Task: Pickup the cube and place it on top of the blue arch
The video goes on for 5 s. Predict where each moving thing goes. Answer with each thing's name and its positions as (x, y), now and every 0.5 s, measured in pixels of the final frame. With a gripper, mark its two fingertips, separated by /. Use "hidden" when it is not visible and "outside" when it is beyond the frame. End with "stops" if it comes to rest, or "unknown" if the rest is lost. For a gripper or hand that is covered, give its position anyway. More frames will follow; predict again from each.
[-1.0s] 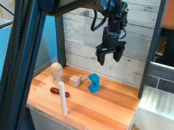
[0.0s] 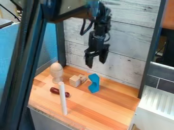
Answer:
wooden cube: (75, 81) (75, 81) (75, 81) (75, 81) (75, 81) (77, 81) (79, 73) (85, 70) (92, 73) (94, 72) (95, 69)
black robot gripper: (90, 68)/(103, 64) (82, 70)/(93, 64) (74, 74)/(85, 68) (70, 80)/(81, 75) (69, 83)/(80, 78) (72, 83)/(82, 78) (74, 75)/(83, 70) (81, 73)/(89, 68) (88, 75)/(97, 71) (90, 74)/(99, 70) (91, 71)/(100, 67)

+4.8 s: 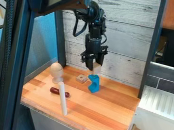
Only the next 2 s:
wooden cube: (95, 69) (94, 71) (95, 72) stops
black robot gripper: (91, 71)/(100, 66) (90, 72)/(99, 68) (91, 74)/(100, 70) (91, 74)/(100, 70) (90, 76)/(101, 71)

